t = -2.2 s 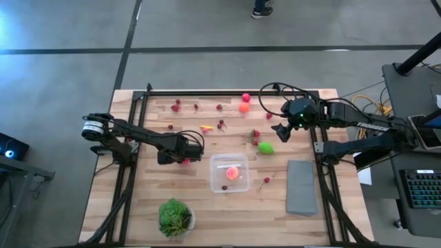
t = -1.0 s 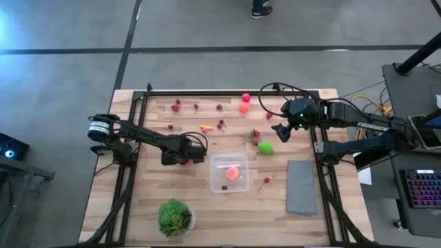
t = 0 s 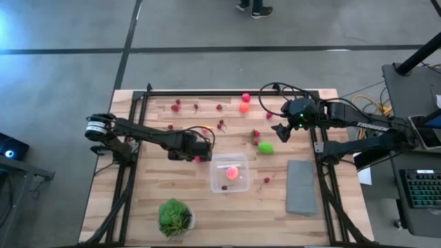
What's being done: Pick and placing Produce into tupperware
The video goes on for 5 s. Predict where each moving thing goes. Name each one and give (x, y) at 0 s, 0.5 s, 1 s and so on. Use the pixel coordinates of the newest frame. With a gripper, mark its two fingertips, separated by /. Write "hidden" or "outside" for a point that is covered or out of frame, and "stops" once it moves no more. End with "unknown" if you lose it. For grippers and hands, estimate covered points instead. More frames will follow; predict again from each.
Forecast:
red apple: (198, 156) (203, 157) (204, 157) stops
robot's left gripper: (191, 156)/(203, 157) (196, 154)/(208, 155) (198, 151)/(209, 155) (204, 154)/(213, 162) (204, 154)/(211, 164) (205, 149)/(210, 160) (210, 149)/(212, 162) stops

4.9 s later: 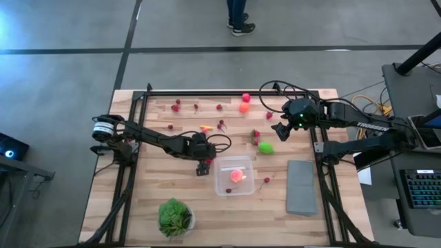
red apple: (207, 158) (207, 158) (206, 158) (210, 148) (224, 169) (224, 179) (226, 182) (228, 175) (231, 169) stops
robot's left gripper: (210, 149)/(211, 162) (210, 149)/(211, 161) (210, 149)/(211, 160) (212, 139)/(215, 150) (226, 163)/(228, 174) (227, 168)/(233, 178) (215, 160)/(221, 172) (196, 141)/(203, 154) (180, 132)/(187, 146) (172, 131)/(179, 144) (171, 132)/(178, 145)
robot's right gripper: (272, 127)/(281, 117) (272, 127)/(281, 117) (272, 127)/(281, 117) (272, 127)/(281, 117) (274, 128)/(282, 118) (275, 129)/(283, 119) (280, 142)/(285, 129) (273, 151)/(276, 138) (267, 155)/(271, 143) (263, 156)/(268, 145) (261, 154)/(266, 143)

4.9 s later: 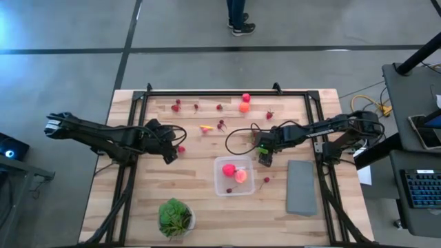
green lime: (263, 148) (263, 147) (258, 147) (249, 153) (239, 159) (238, 163) stops
robot's right gripper: (261, 155)/(266, 143) (262, 153)/(266, 144) (255, 153)/(259, 145) (241, 159)/(244, 150) (237, 166)/(241, 157) (245, 166)/(250, 154) (261, 169)/(263, 156) (267, 182)/(269, 169) (266, 186)/(268, 173) (266, 186)/(267, 174) (265, 184)/(266, 176)

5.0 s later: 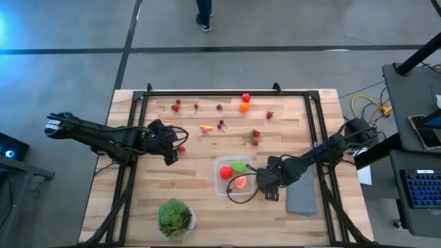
robot's left gripper: (174, 133)/(180, 146) (174, 133)/(180, 146) (174, 133)/(180, 146) (174, 133)/(181, 147) (175, 133)/(181, 147) (175, 133)/(181, 147) (179, 133)/(186, 145) (179, 138)/(187, 148) (177, 143)/(180, 156) stops
robot's right gripper: (265, 184)/(266, 176) (266, 183)/(266, 178) (265, 182)/(266, 178) (260, 169)/(262, 165) (244, 169)/(246, 166) (241, 167)/(246, 160) (251, 147)/(259, 143) (253, 139)/(260, 134) (255, 139)/(261, 133) (262, 141)/(268, 135) (264, 138)/(271, 134)

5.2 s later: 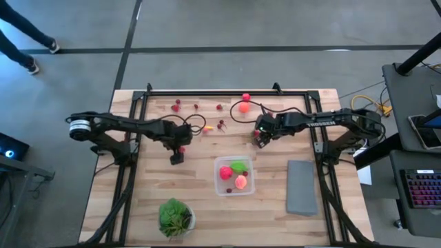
red strawberry: (181, 149) (181, 149) (182, 149) (185, 148) (193, 151) (207, 159) (220, 165) (224, 165) stops
robot's left gripper: (179, 143)/(182, 156) (180, 146)/(182, 154) (182, 147)/(183, 153) (186, 145)/(187, 150) (196, 145)/(194, 150) (212, 156)/(209, 161) (225, 162)/(223, 167) (228, 160)/(228, 165) (224, 155)/(226, 163) (205, 139)/(211, 147) (201, 125)/(206, 134)
robot's right gripper: (263, 137)/(270, 132) (262, 135)/(269, 130) (262, 135)/(269, 130) (262, 137)/(269, 133) (261, 155)/(269, 151) (272, 175)/(281, 173) (275, 179)/(284, 176) (275, 177)/(283, 173) (277, 174)/(284, 168) (276, 164)/(284, 158) (271, 132)/(280, 130)

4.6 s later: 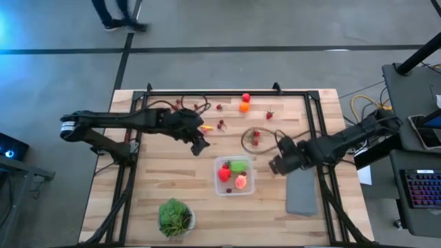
red strawberry: (269, 115) hidden hidden hidden (275, 118) (278, 119) (278, 119) hidden hidden hidden hidden
robot's left gripper: (204, 134)/(209, 143) (200, 122)/(206, 132) (193, 108)/(199, 118) (191, 102)/(197, 112) (192, 98)/(199, 107) stops
robot's right gripper: (275, 158)/(283, 154) (271, 127)/(279, 126) (265, 121)/(273, 121) (266, 117)/(275, 116) (268, 116)/(276, 115) (272, 119)/(280, 116) (274, 116)/(280, 111) (279, 123)/(282, 116) (278, 124)/(279, 116) stops

